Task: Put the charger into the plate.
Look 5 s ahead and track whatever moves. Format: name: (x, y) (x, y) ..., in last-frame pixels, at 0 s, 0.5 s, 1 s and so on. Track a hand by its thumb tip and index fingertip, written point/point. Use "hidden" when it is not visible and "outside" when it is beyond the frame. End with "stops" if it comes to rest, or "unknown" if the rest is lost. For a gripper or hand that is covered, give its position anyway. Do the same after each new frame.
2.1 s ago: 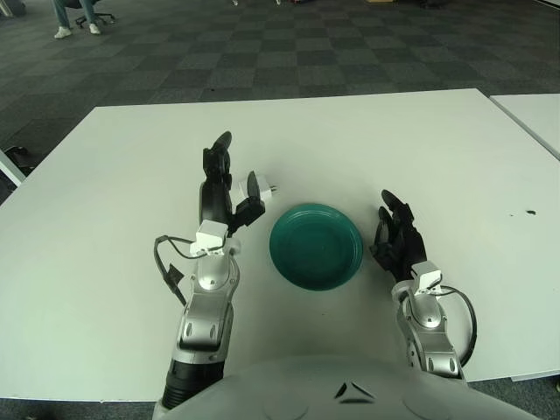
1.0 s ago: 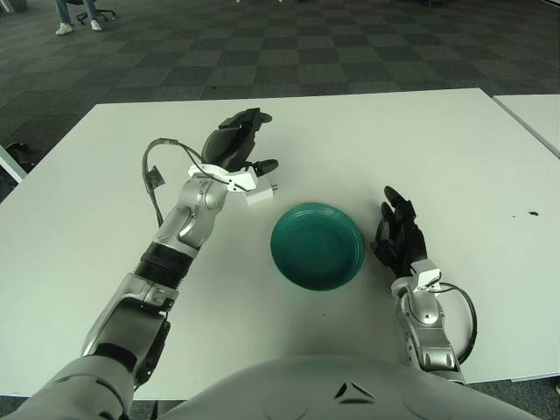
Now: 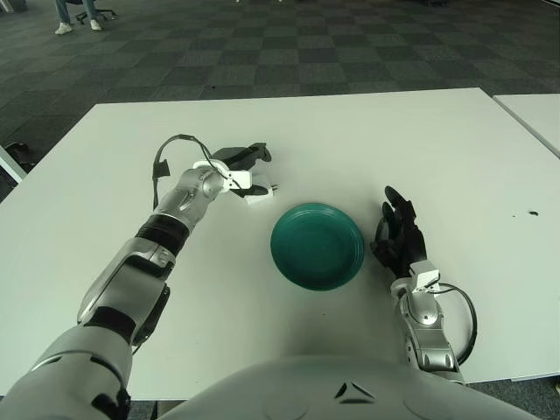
white charger: (257, 189) (257, 189) (257, 189) (257, 189) (257, 189) (257, 189) (255, 185) (254, 181) (254, 181) (260, 172) (272, 164)
left robot hand: (267, 192)/(270, 160) (263, 195)/(264, 165) (262, 197)/(263, 170) (263, 199)/(264, 171) (265, 201)/(265, 173) (266, 202)/(266, 173) (266, 198)/(266, 170) (262, 195)/(266, 167) (260, 195)/(267, 168) (262, 187)/(273, 158) (272, 182)/(288, 150)

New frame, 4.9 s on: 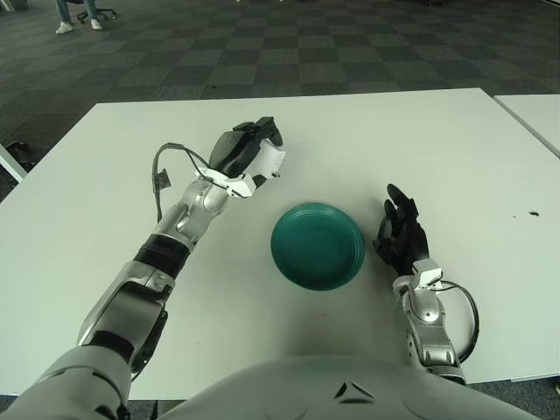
white charger: (266, 159) (298, 183) (325, 215) (324, 223) (323, 230) (323, 237) (318, 243) (316, 248) (316, 250) stops
left robot hand: (266, 177)/(281, 145) (295, 205)/(316, 169) (316, 239)/(346, 204) (314, 244)/(345, 212) (313, 249)/(344, 221) (312, 254)/(343, 229) (306, 257)/(339, 238) (305, 263)/(335, 237) (306, 258)/(334, 227) (306, 250)/(334, 215) (299, 229)/(318, 190)

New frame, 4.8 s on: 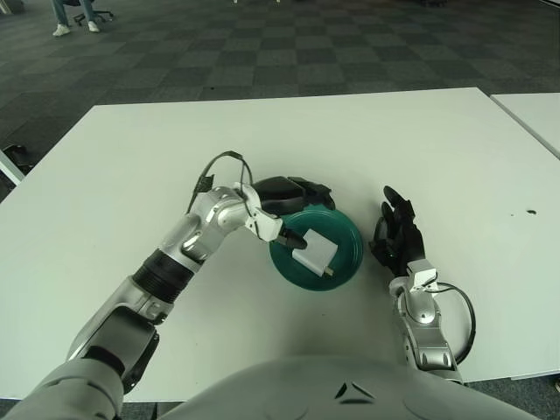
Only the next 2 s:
left robot hand: (306, 246)/(333, 208) (287, 203)/(296, 163) (271, 186)/(267, 145) (259, 206)/(252, 165) (250, 222)/(241, 181)

